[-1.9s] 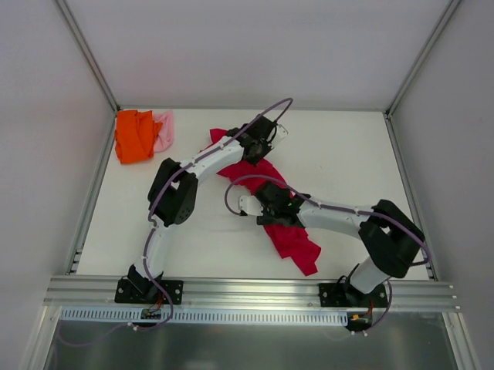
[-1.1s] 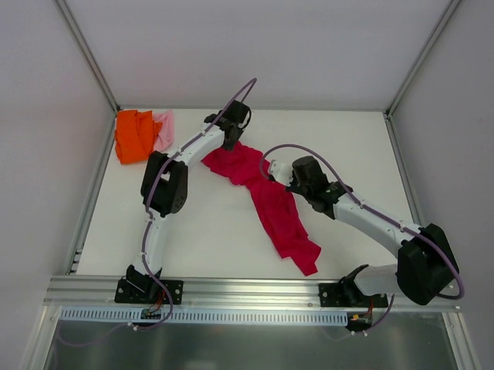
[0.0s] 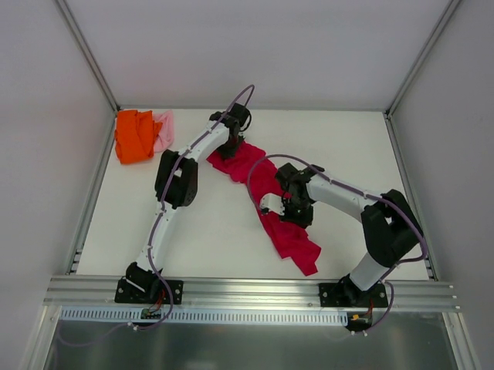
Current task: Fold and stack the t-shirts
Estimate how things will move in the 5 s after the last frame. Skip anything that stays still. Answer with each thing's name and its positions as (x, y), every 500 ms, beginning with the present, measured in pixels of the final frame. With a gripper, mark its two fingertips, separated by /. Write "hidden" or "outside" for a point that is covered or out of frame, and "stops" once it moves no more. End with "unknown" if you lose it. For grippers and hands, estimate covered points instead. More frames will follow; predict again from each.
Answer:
robot's left gripper: (225, 159)/(226, 160) (237, 163)/(238, 164) (243, 164)/(244, 165) (241, 154)/(242, 154) (229, 120)/(230, 120) (198, 141)/(199, 141) (172, 173)/(173, 174) (175, 177)/(175, 177) (177, 179)/(178, 179) (177, 170)/(185, 175) (191, 170)/(192, 171)
robot's right gripper: (303, 227)/(303, 227) (293, 240)/(293, 240) (284, 247)/(284, 247) (281, 244)/(281, 244) (285, 219)/(285, 219) (289, 225)/(289, 225) (279, 233)/(279, 233) (252, 239)/(252, 239) (272, 175)/(280, 149) (308, 141)/(334, 125) (291, 143)/(291, 143)

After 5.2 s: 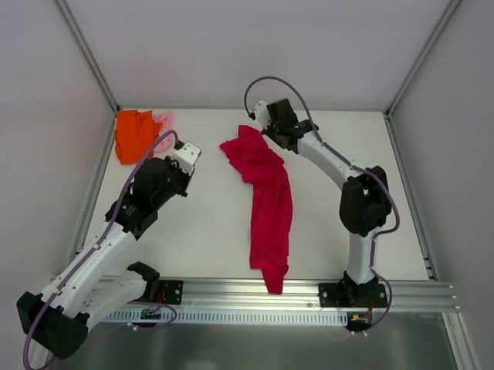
crimson t-shirt: (266, 202) (266, 202) (266, 202) (267, 201) (272, 196) (275, 190) stops
robot's left gripper: (191, 170)/(192, 170) (198, 177)/(198, 178) (201, 186)/(202, 186) (200, 187)/(201, 188) (200, 189)/(201, 190) (201, 190)/(201, 190) (202, 191)/(203, 192) (209, 195)/(209, 196) (217, 189)/(219, 192) (188, 165)/(212, 182) (174, 159)/(201, 171)
robot's right gripper: (284, 137)/(284, 137) (263, 154)/(263, 154) (253, 161)/(253, 161) (261, 164)/(261, 164) (274, 150)/(274, 150) (278, 145)/(287, 131) (273, 139)/(284, 120) (301, 212)/(307, 194) (304, 243)/(304, 223) (299, 250)/(297, 231) (290, 242)/(287, 221)

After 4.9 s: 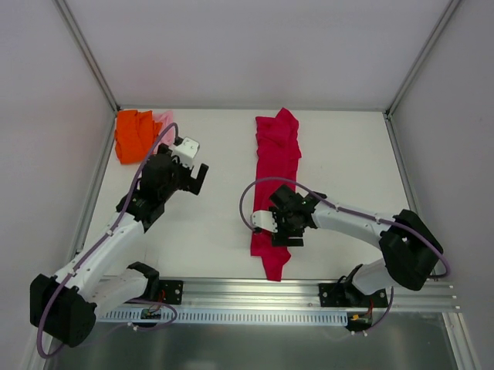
crimson t-shirt: (275, 190) (275, 190) (275, 190) (275, 189) (275, 185) (276, 178) (277, 165) (278, 155) (278, 151) (278, 146) (278, 146)
robot's right gripper: (290, 243)/(288, 222) (285, 238)/(282, 216) (281, 252)/(274, 229) (281, 264)/(273, 242) (277, 258)/(271, 243) (272, 241)/(272, 241) (273, 204)/(273, 203) (279, 175)/(279, 175) (287, 161)/(287, 161) (288, 146)/(288, 146) (286, 153)/(292, 132)

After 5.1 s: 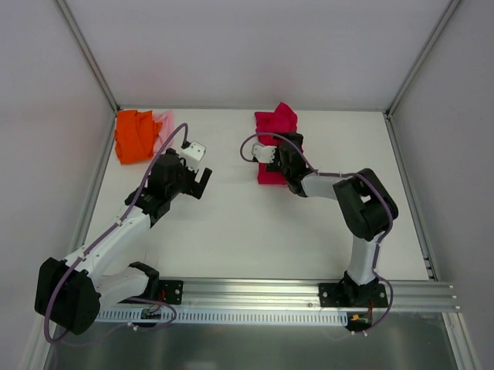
crimson t-shirt: (278, 146) (278, 146) (278, 146) (278, 146) (278, 146) (278, 171) (277, 183) (277, 179) (277, 167) (277, 158) (274, 170)
robot's right gripper: (286, 154)/(292, 132) (283, 144)/(294, 120) (282, 183)/(289, 158) (282, 190)/(288, 166) (283, 181)/(283, 177) (285, 194)/(285, 192) (289, 203)/(289, 201) (281, 177)/(281, 176) (282, 158)/(283, 156) (286, 143)/(287, 142) (285, 150)/(286, 148)

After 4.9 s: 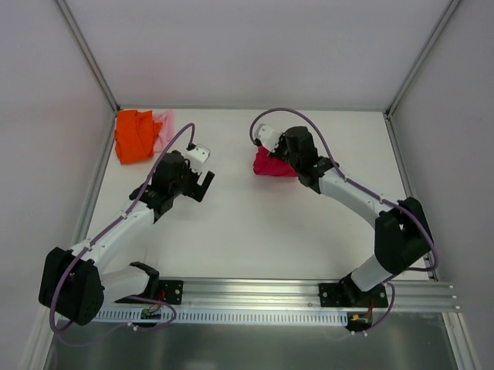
crimson t-shirt: (276, 159) (267, 206) (271, 232) (270, 234) (268, 231) (263, 221) stops
robot's left gripper: (183, 172)/(205, 185) (184, 167)/(208, 181) (200, 168)/(220, 183) (224, 200)/(224, 200) (231, 214)/(231, 215) (229, 219)/(229, 219) (230, 218)/(230, 219) (215, 189)/(223, 202) (188, 166)/(210, 185) stops
robot's right gripper: (284, 143)/(285, 142) (284, 191)/(284, 189) (294, 233)/(294, 231) (288, 229)/(288, 227) (277, 217)/(277, 215) (266, 202)/(267, 191) (263, 185)/(271, 158) (279, 191)/(289, 164) (264, 215)/(268, 189) (254, 216)/(256, 191) (269, 181)/(279, 155)

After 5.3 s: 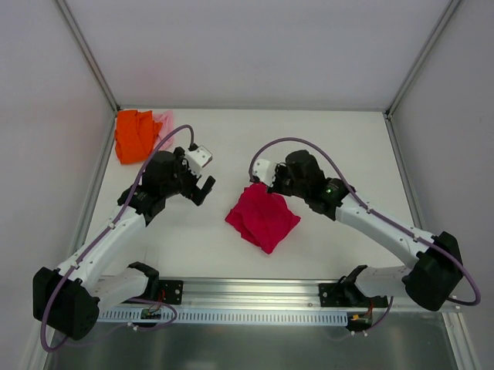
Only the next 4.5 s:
robot's left gripper: (190, 169)/(211, 188) (192, 171)/(212, 192) (194, 173)/(213, 196) (197, 175)/(214, 198) (196, 173)/(214, 195) (196, 172)/(214, 195) (196, 172)/(214, 194) (209, 179)/(224, 198) (207, 175)/(224, 194) (195, 166)/(216, 182)
robot's right gripper: (272, 177)/(272, 177) (258, 202)/(258, 202) (259, 208)/(259, 208) (263, 198)/(263, 198) (254, 215)/(254, 215) (252, 229)/(252, 228) (277, 189)/(287, 160) (317, 183)/(336, 163) (325, 174)/(349, 159) (321, 172)/(345, 159)

